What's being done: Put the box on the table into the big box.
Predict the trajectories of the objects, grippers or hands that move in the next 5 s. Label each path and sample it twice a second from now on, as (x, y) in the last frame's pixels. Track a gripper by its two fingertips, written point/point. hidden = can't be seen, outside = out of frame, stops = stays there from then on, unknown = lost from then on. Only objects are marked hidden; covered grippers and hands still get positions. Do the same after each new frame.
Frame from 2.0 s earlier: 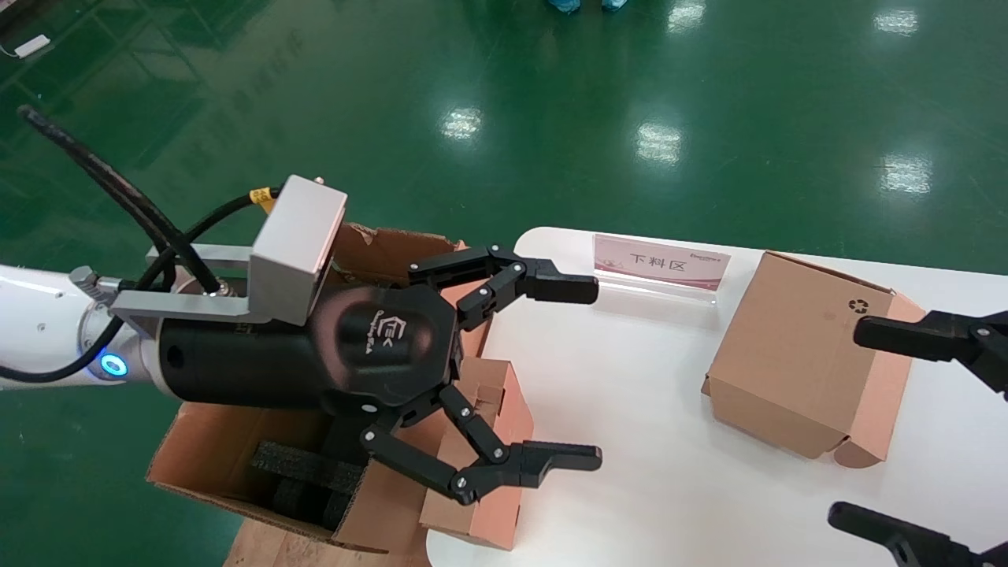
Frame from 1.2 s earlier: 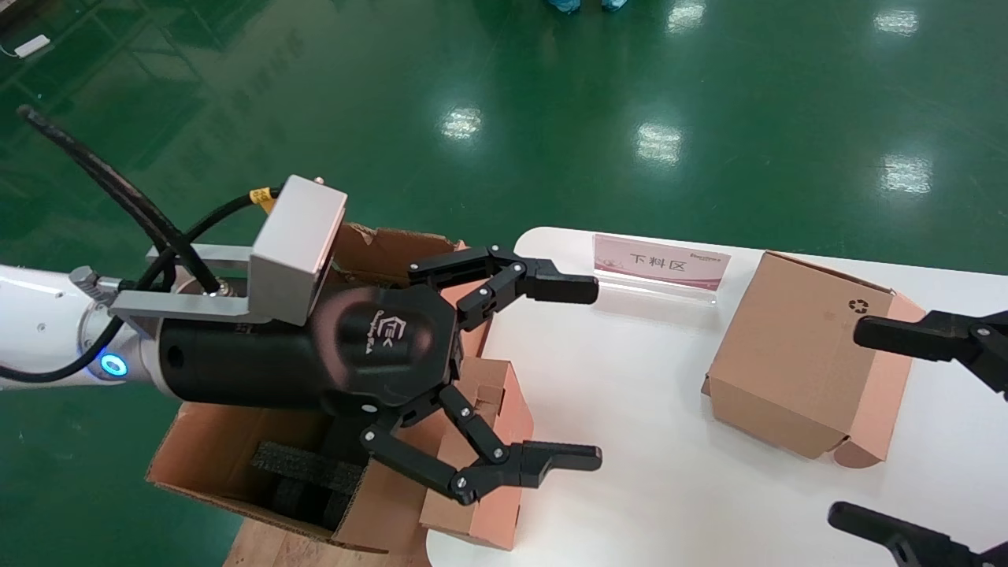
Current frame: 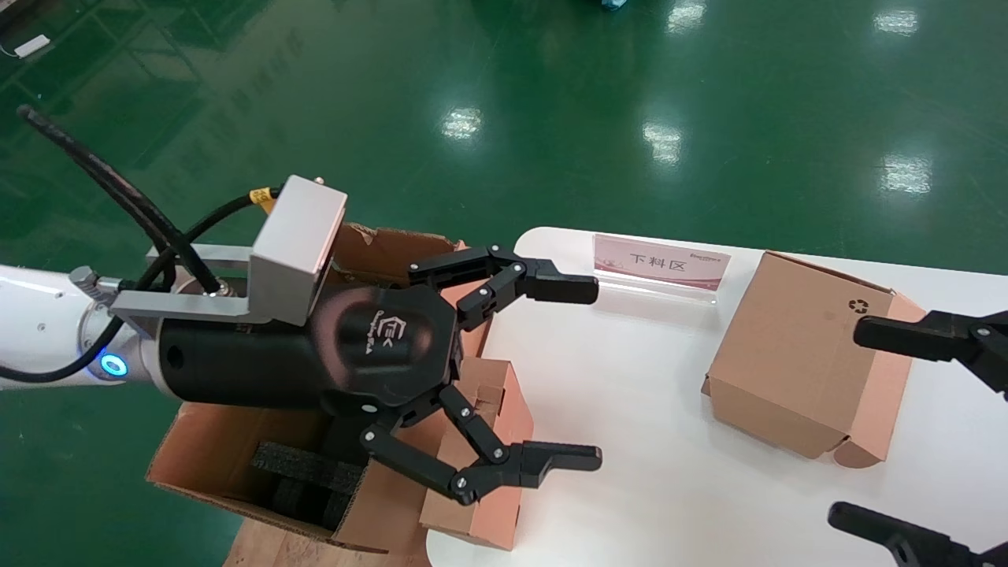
robot's left gripper: (577, 450)/(578, 309) (502, 357)/(490, 264) (469, 340)/(455, 256) (446, 381)/(428, 317) (454, 348)/(420, 302) (478, 351)/(437, 310) (478, 358)/(433, 316) (484, 399)/(436, 353) (475, 442)/(428, 393) (464, 444)/(415, 396) (478, 441)/(427, 396)

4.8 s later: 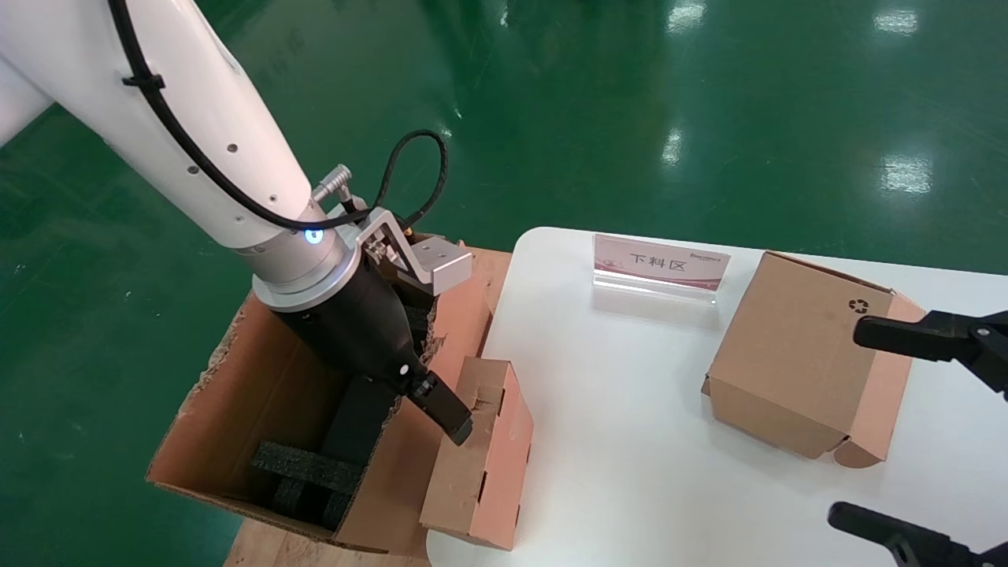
small narrow cardboard box: (479, 452) (479, 452) (479, 452) (479, 452) (479, 452) (479, 452) (477, 463) (471, 345) (436, 107) (346, 91) (281, 184)
robot's left gripper: (468, 439)/(418, 393) (496, 449)/(444, 405) (510, 459)/(458, 415) (514, 461)/(463, 417) (515, 461)/(464, 418) (513, 460)/(467, 421) (505, 444)/(477, 421) (489, 328)/(474, 319) (430, 101)/(412, 96) (333, 47)/(315, 42) (278, 155)/(261, 150)
robot's right gripper: (959, 547)/(969, 365) (959, 547)/(969, 365) (959, 547)/(969, 365) (959, 547)/(969, 365) (960, 547)/(969, 365) (958, 544)/(967, 366) (938, 518)/(949, 376) (917, 472)/(923, 403) (912, 443)/(914, 425) stops

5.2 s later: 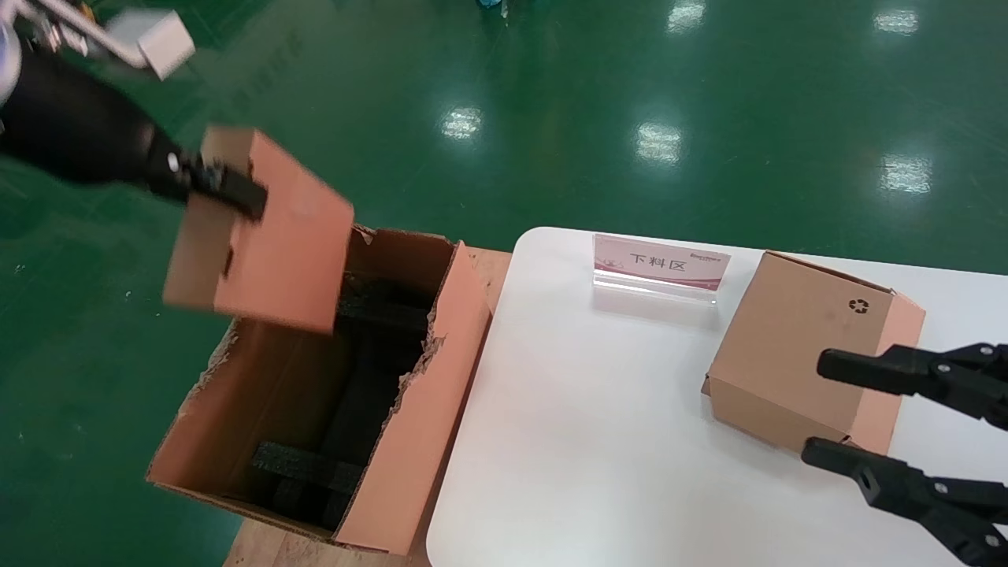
small narrow cardboard box: (258, 232) (269, 372) (257, 430) (272, 398) (281, 380) (278, 380) (265, 384) (251, 388) (258, 374) (271, 342) (278, 335)
robot's left gripper: (276, 210)/(259, 206) (282, 330)/(265, 328) (271, 400)/(255, 395) (286, 378)/(271, 372) (296, 357)/(281, 352) (290, 359)/(276, 355) (269, 363)/(254, 359) (253, 370)/(240, 366) (266, 349)/(254, 345) (284, 323)/(273, 319) (292, 315)/(282, 311)
robot's right gripper: (913, 449)/(916, 420) (926, 495)/(935, 388) (950, 534)/(960, 370) (959, 546)/(969, 365) stops

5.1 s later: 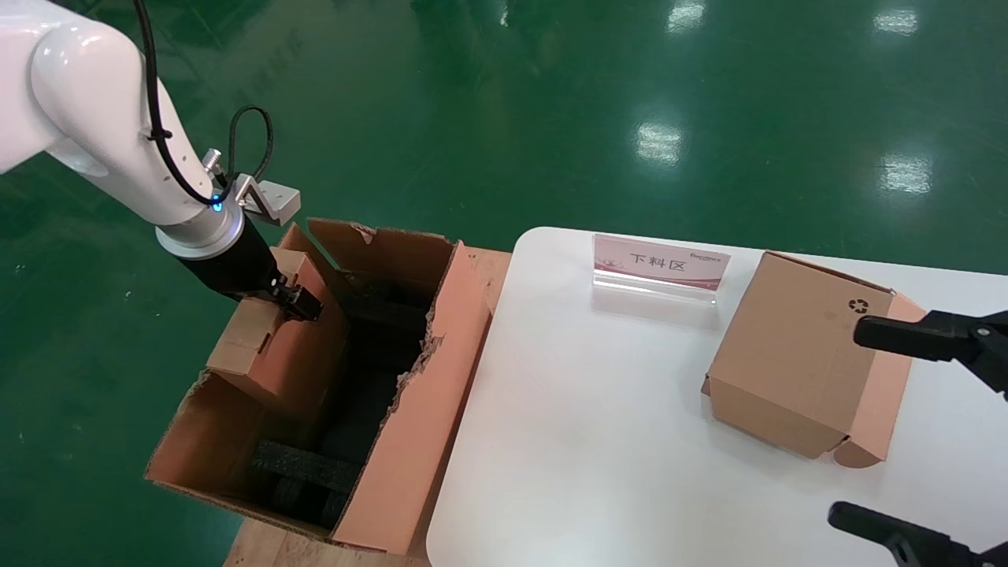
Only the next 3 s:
small narrow cardboard box: (279, 335) (283, 344) (287, 353) (291, 356) (293, 357) (305, 374) (323, 395)
robot's left gripper: (293, 315)/(283, 312) (299, 326)/(289, 323) (302, 337)/(293, 333) (304, 339)/(293, 335) (309, 341)/(287, 333) (317, 342)/(277, 327) unknown

